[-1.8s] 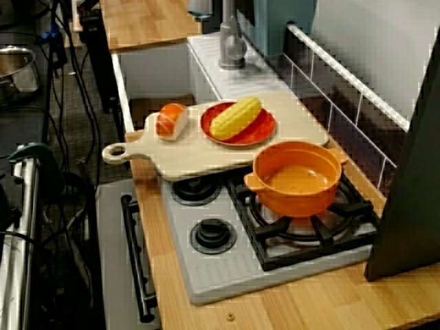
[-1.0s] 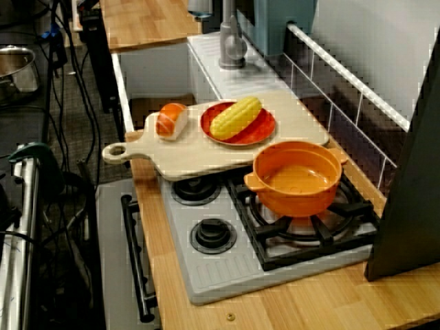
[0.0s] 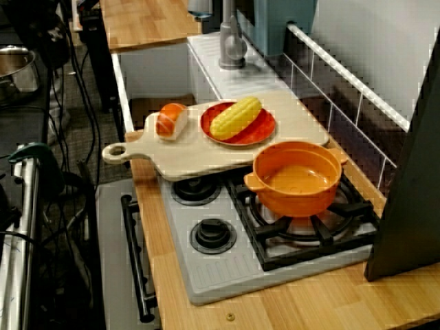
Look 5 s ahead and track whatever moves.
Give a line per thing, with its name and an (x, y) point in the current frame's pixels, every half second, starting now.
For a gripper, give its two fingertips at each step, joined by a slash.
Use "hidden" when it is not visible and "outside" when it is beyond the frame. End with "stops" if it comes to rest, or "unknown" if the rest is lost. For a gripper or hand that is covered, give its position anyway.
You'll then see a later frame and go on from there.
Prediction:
black robot gripper: (33, 47)/(58, 66) (80, 53)/(108, 70) (114, 63)/(145, 79) (129, 78)/(161, 93) (144, 94)/(177, 108) (155, 108)/(189, 121) (150, 112)/(184, 125) (148, 112)/(182, 124) (150, 114)/(182, 126) (150, 118)/(179, 129) (151, 122)/(177, 133)

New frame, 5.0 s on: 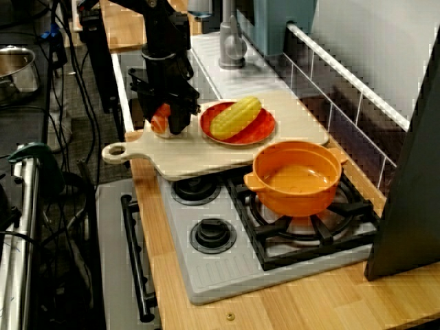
salmon sushi piece: (169, 119) (174, 102) (187, 90) (213, 85) (239, 80) (257, 89) (274, 98) (291, 107) (292, 122) (289, 138) (289, 153)
black robot gripper: (151, 122)/(177, 133) (156, 105)/(181, 116) (170, 91)/(193, 104) (196, 84)/(216, 100) (221, 77)/(239, 96) (239, 86)/(256, 105) (256, 94)/(274, 115) (274, 103)/(291, 125) (275, 116)/(291, 140) (272, 131)/(288, 156) (265, 134)/(281, 160)

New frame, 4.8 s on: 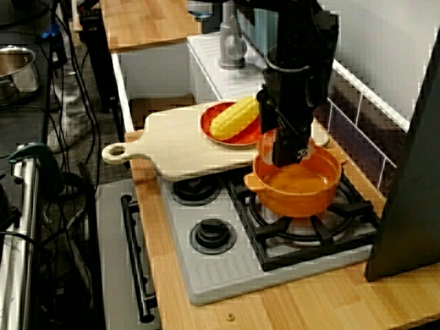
salmon sushi piece: (287, 148) (292, 160) (298, 172) (300, 177) stops
black robot gripper: (271, 140)/(286, 165) (256, 126)/(274, 152) (241, 112)/(261, 139) (234, 103)/(253, 126) (233, 98)/(247, 113) (232, 93)/(241, 100) (235, 96)/(241, 98) (245, 112)/(251, 114) (248, 119)/(254, 121) (252, 128)/(258, 130) (248, 131)/(254, 133)

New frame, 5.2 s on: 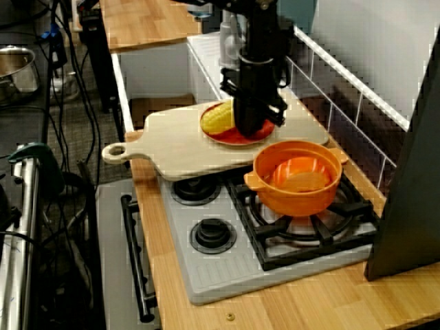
yellow corn cob: (229, 115) (224, 111) (221, 109) (220, 107) (218, 105) (216, 102) stops
red plate: (238, 124) (237, 123) (234, 122) (233, 120) (231, 118) (229, 115) (227, 113) stops
black robot gripper: (243, 133)/(250, 135) (233, 134)/(239, 136) (230, 132)/(236, 134) (229, 130)/(235, 132) (227, 127)/(233, 129) (224, 122)/(230, 124) (222, 119)/(231, 123) (220, 114)/(237, 124) (224, 116)/(247, 134) (227, 117)/(253, 139) (225, 114)/(252, 137)

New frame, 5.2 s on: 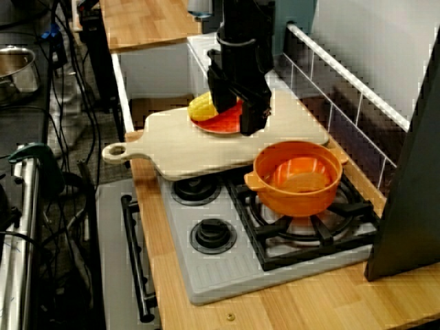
black robot gripper: (222, 111)/(250, 134) (211, 115)/(239, 137) (194, 103)/(221, 122) (174, 76)/(201, 90) (180, 79)/(207, 95) (184, 80)/(210, 95) (190, 82)/(218, 96) (196, 86)/(225, 98) (200, 91)/(230, 103) (200, 97)/(229, 109) (200, 102)/(226, 114)

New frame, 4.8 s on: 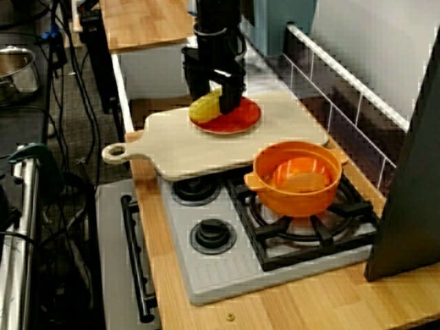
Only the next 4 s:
yellow corn cob: (214, 104) (216, 105) (216, 105) (217, 102) (228, 89) (244, 86) (261, 92) (269, 107) (274, 119)
black robot gripper: (199, 102)/(227, 113) (200, 102)/(224, 114) (201, 102)/(221, 113) (203, 99)/(222, 111) (212, 86)/(233, 98) (228, 82)/(249, 96) (245, 87)/(265, 103) (253, 100)/(272, 119) (258, 112)/(276, 134)

